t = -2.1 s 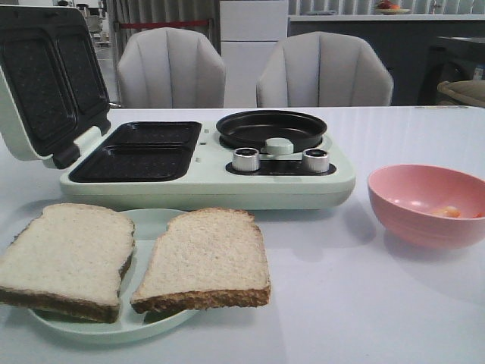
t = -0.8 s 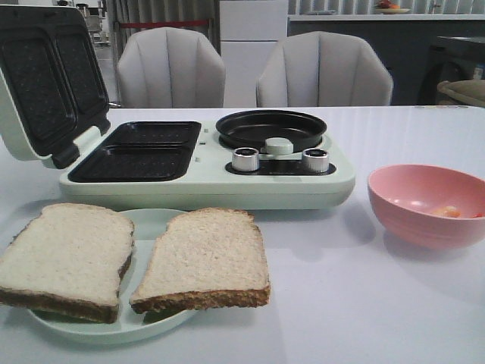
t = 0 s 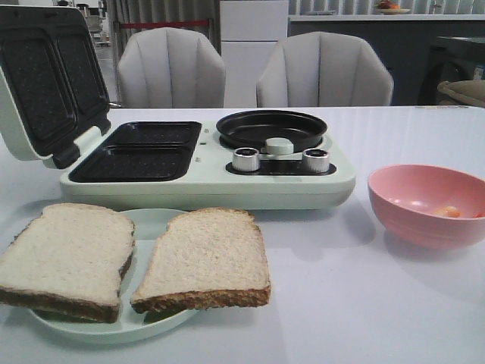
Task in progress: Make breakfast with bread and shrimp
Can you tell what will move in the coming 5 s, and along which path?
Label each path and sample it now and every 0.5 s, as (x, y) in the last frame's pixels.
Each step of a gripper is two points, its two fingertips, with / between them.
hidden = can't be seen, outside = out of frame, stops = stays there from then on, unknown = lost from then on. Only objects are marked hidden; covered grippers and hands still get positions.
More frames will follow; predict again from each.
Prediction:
pale bread slice: (67, 260) (67, 260) (67, 260) (67, 260) (67, 260) (67, 260) (65, 260) (56, 213) (89, 88) (130, 53) (141, 73)
brown-crusted bread slice: (206, 260) (206, 260) (206, 260) (206, 260) (206, 260) (206, 260) (202, 262) (196, 263) stops
robot's left gripper: outside outside outside outside outside (28, 257)/outside (21, 280)/(4, 313) outside (32, 58)/(30, 80) (89, 28)/(89, 43) (113, 55)/(113, 66)

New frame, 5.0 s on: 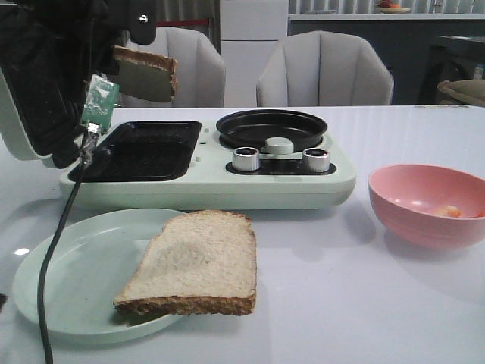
pale bread slice: (141, 74) (148, 102) (154, 120) (155, 122) (154, 126) (154, 131) stops
robot's left gripper: (114, 54)/(113, 66) (124, 98)/(123, 109) (132, 120)/(131, 131) (131, 118)/(131, 129) (129, 109)/(132, 147) (105, 66)/(126, 100) outside outside outside outside outside

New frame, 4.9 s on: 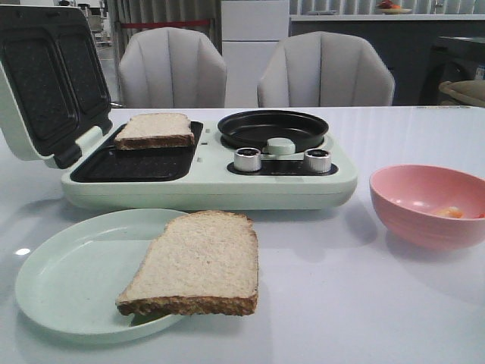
brown-crusted bread slice: (195, 264) (195, 264) (195, 264) (195, 264) (194, 264) (191, 265) (188, 266) (166, 186) (132, 107) (134, 133) (139, 146)
robot's right gripper: outside outside outside (400, 97)/(464, 135) (276, 188)/(335, 231) (232, 249)/(282, 283) (215, 246)/(237, 264) (174, 122)/(189, 138) (143, 70)/(156, 82) (143, 107)/(158, 119) (149, 106)/(184, 126)

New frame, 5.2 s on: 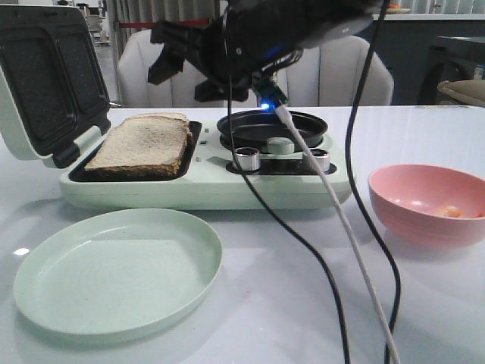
mint green sandwich maker lid: (48, 85) (48, 85) (48, 85) (48, 85) (48, 85) (48, 85) (48, 85) (48, 85) (50, 84) (51, 84) (61, 89)
robot's left gripper: outside outside outside outside outside outside outside outside outside outside (10, 43)/(26, 21)
robot's right gripper: (153, 80)/(190, 97) outside outside outside outside outside outside stops

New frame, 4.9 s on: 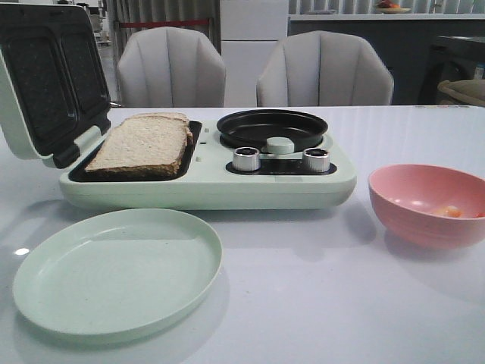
mint green sandwich maker lid: (52, 83) (109, 116) (134, 128) stops
robot's left gripper: (1, 50)/(19, 27) (92, 31)/(102, 14) (166, 120)/(176, 111) (158, 70)/(167, 64) outside outside outside outside outside outside outside

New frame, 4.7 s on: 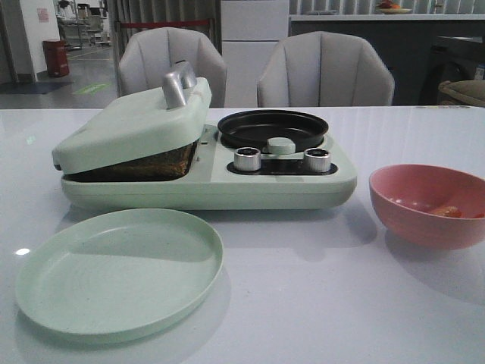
pink bowl: (431, 206) (431, 206) (430, 205) (392, 113) (354, 22) (296, 47) (267, 64) (285, 51) (313, 34) (388, 2) (412, 91)
shrimp: (446, 213) (446, 213) (444, 213) (404, 125) (363, 37) (287, 83) (267, 104) (260, 121) (254, 136) stops
shrimp: (474, 218) (474, 218) (470, 217) (425, 128) (380, 40) (314, 73) (290, 90) (284, 116) (279, 137) stops
robot's right gripper: outside (482, 143)/outside (467, 209)/outside (464, 138)/(478, 142) (389, 27)/(402, 33) (331, 45)/(345, 45) (288, 34)/(299, 25) (276, 38)/(283, 25) (336, 31)/(348, 32) outside outside

